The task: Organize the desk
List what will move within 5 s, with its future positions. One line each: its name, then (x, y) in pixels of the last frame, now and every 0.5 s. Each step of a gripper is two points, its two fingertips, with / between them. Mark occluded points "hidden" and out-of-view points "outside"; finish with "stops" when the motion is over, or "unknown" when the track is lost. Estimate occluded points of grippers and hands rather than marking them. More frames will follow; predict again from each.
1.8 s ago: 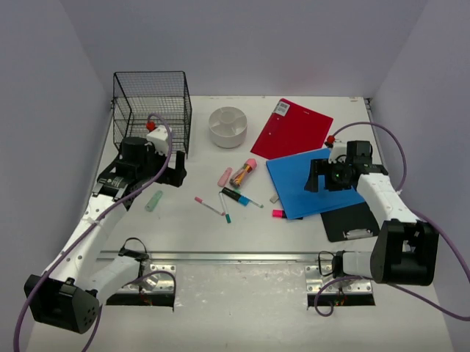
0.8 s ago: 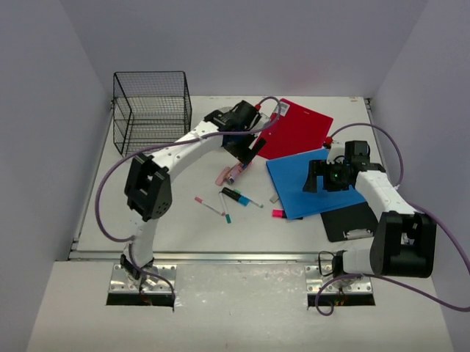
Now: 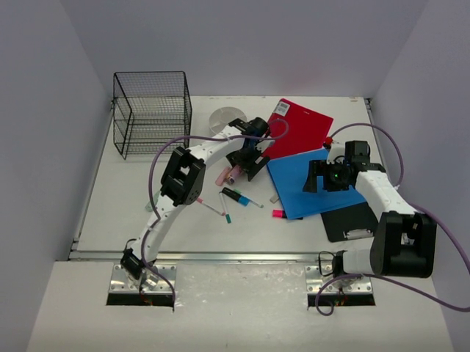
clear tube with pink cap: (239, 169) (242, 174) (249, 170) (245, 146) (230, 104) (228, 104) (227, 105) (229, 107) (229, 108) (229, 109) (229, 114)
robot's left gripper: (236, 168)/(249, 180) (244, 170)/(252, 178) (256, 182)/(260, 189) (259, 134)/(266, 141) (230, 89)/(239, 92) (220, 90)/(230, 92) (220, 93)/(229, 95) (221, 93)/(230, 94) (221, 92)/(230, 93) (222, 92)/(231, 93) (223, 99)/(232, 101)

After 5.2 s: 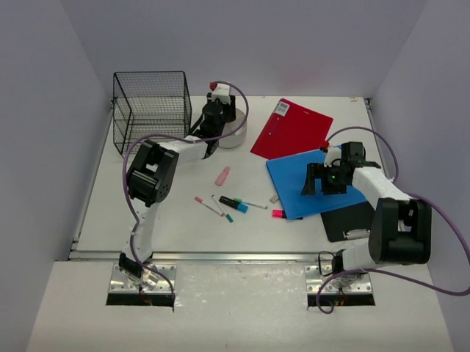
robot's left gripper: (223, 100)/(232, 101) (219, 89)/(237, 92) (195, 87)/(218, 93) (197, 158)/(213, 174) (203, 174)/(212, 192) (217, 198)/(218, 208) (207, 199)/(207, 208) (203, 198)/(203, 207) (211, 201)/(210, 210) (215, 210)/(213, 216) (214, 215)/(214, 216)

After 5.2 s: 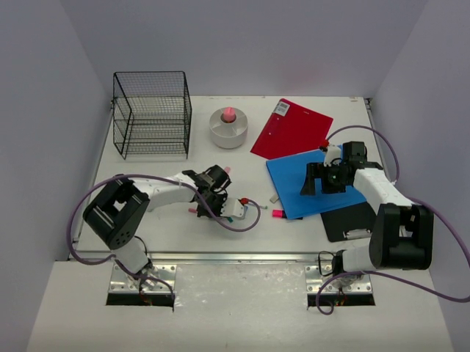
white marker with pink cap: (205, 212) (208, 208) (215, 204) (220, 203) (220, 207) (221, 208) (222, 209) (232, 186) (249, 144) (258, 111) (251, 110)
robot's left gripper: (212, 214)/(212, 216) (215, 192)/(214, 193) (222, 204)/(221, 205) (225, 211)/(224, 211) (225, 214)/(225, 215) (226, 215)/(225, 215) (227, 216)/(226, 217) (231, 214)/(218, 221) (217, 183)/(217, 207) (213, 168)/(229, 194) (201, 174)/(221, 191)
robot's right gripper: (301, 193)/(321, 191) (295, 169)/(313, 167) (244, 169)/(253, 167) (220, 191)/(225, 188) (214, 197)/(219, 195) (212, 198)/(215, 197) (211, 201)/(215, 200) (213, 196)/(214, 196) (258, 121)/(259, 121) (259, 94)/(260, 94) (252, 99)/(253, 99)

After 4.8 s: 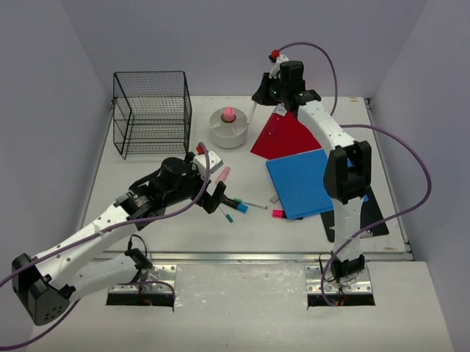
white marker with pink cap: (253, 109) (248, 112) (243, 123) stops
white marker with teal cap: (222, 208) (222, 208) (222, 208) (222, 208) (222, 208) (222, 208) (223, 208) (225, 209) (234, 198) (243, 174) (246, 175)
robot's left gripper: (206, 174)/(224, 195) (199, 176)/(220, 192) (199, 181)/(220, 193) (213, 185)/(223, 205) (225, 203)/(220, 210) (227, 205)/(225, 206) (226, 211)/(224, 213) (226, 213)/(225, 213) (243, 201)/(243, 202) (247, 171)/(248, 172) (247, 170)/(248, 171)
robot's right gripper: (254, 97)/(255, 97) (249, 98)/(250, 98) (241, 108)/(248, 108) (237, 108)/(254, 108) (265, 110)/(282, 110) (272, 141)/(287, 142) (273, 138)/(287, 141) (273, 137)/(286, 139) (275, 131)/(287, 134) (265, 126)/(272, 130) (248, 147)/(253, 149)

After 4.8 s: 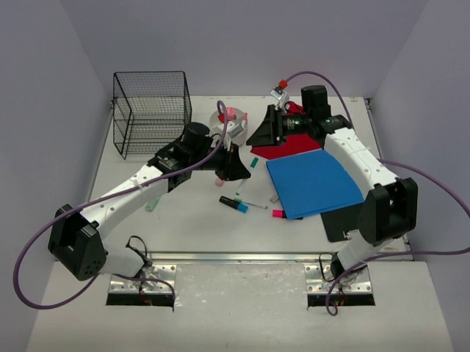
white marker with teal cap: (247, 176) (244, 173) (242, 172) (242, 131) (250, 122) (248, 118) (244, 123) stops
robot's left gripper: (249, 173)/(249, 174) (245, 166)/(246, 167) (245, 166)/(246, 167) (213, 153)/(231, 164) (195, 156)/(217, 166) (196, 162)/(217, 172) (196, 162)/(217, 172) (195, 161)/(217, 172) (196, 144)/(218, 157) stops
robot's right gripper: (248, 143)/(253, 145) (247, 153)/(251, 155) (247, 156)/(247, 156) (246, 115)/(246, 115) (252, 111)/(252, 111) (252, 102)/(253, 102) (244, 112)/(254, 111) (251, 120)/(260, 115) (246, 186)/(252, 173) (256, 203)/(260, 192) (256, 205)/(258, 199)

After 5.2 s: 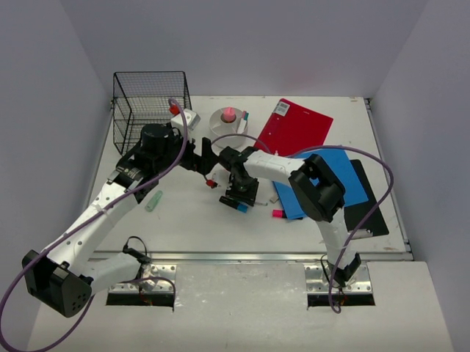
white marker with light green cap: (250, 202) (250, 202) (250, 202) (258, 163) (265, 125) (261, 110) (251, 114) (244, 120) (239, 121) stops
robot's left gripper: (196, 145)/(218, 158) (191, 141)/(214, 153) (189, 140)/(213, 151) (174, 121)/(200, 126) (178, 124)/(203, 127) (181, 129)/(206, 132) (181, 136)/(205, 138) (180, 137)/(204, 139) (194, 144)/(214, 160) (238, 185)/(235, 206) (240, 202)/(232, 217)
robot's right gripper: (251, 205)/(253, 199) (239, 201)/(240, 197) (239, 200)/(239, 199) (229, 180)/(229, 180) (271, 110)/(272, 110) (263, 97)/(264, 97) (253, 100)/(254, 100) (245, 104)/(246, 104) (240, 108)/(259, 104) (292, 139)/(310, 128) (303, 172)/(320, 166)

